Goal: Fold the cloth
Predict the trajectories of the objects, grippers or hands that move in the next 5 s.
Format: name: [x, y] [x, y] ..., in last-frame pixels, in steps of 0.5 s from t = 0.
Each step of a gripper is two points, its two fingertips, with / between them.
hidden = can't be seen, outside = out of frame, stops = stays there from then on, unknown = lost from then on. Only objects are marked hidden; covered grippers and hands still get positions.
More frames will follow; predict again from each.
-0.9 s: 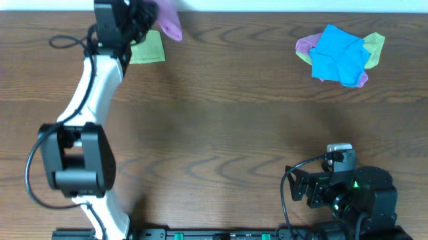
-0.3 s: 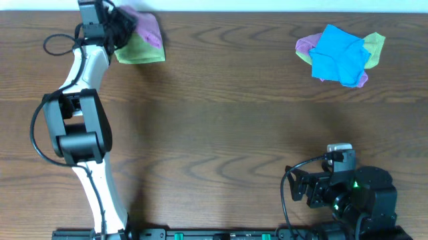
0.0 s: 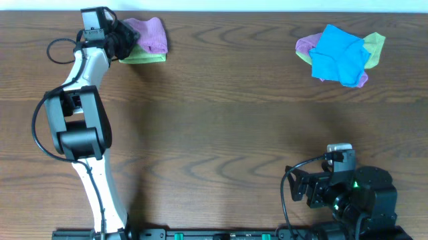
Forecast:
robot's left gripper: [137, 37]/[137, 36] [125, 51]/[131, 41] [115, 43]/[130, 24] [101, 44]/[124, 28] [101, 51]/[128, 37] [139, 56]/[168, 52] [130, 46]/[165, 46] [126, 84]/[161, 88] [121, 132]/[155, 135] [111, 158]/[144, 157] [108, 165]/[141, 162]

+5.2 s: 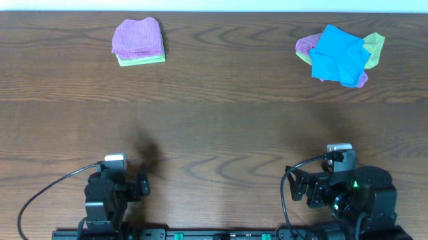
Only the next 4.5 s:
robot's right gripper: [287, 168]/[319, 164] [287, 168]/[319, 164] [287, 168]/[319, 164] [287, 168]/[319, 164] [293, 164]/[328, 161] [295, 166]/[329, 164] stops

